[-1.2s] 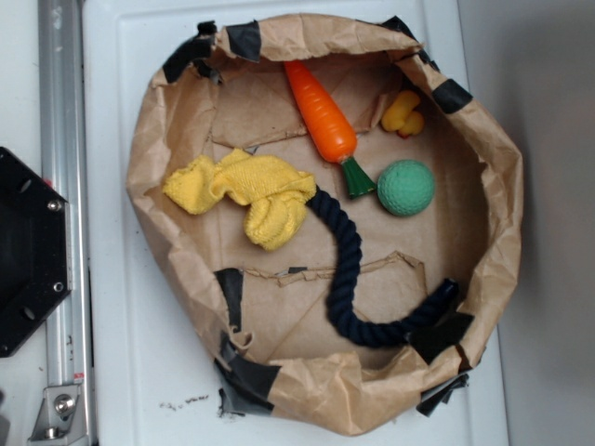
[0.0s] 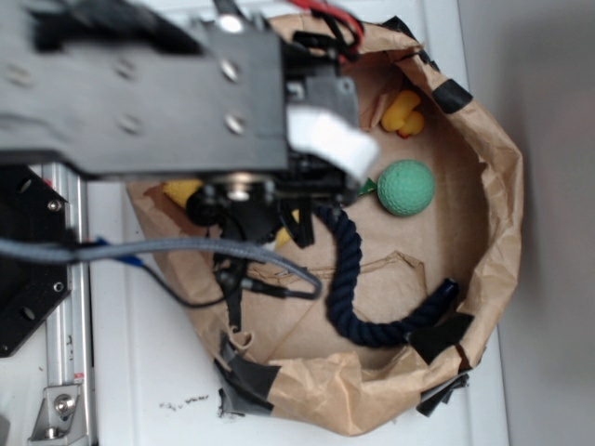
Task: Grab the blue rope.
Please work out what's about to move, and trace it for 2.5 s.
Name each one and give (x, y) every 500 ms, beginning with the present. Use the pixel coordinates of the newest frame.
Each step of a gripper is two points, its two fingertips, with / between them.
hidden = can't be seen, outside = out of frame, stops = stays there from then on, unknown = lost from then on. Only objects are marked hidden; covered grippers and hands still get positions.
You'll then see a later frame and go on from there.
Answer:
green ball: (405, 188) (405, 188) (408, 202) (411, 229) (404, 219) (398, 209)
black robot gripper: (299, 228)/(299, 125) (324, 248)/(336, 157) (355, 280)/(369, 206) (381, 311)/(387, 257) (356, 260)/(360, 218) (330, 210)/(334, 180)

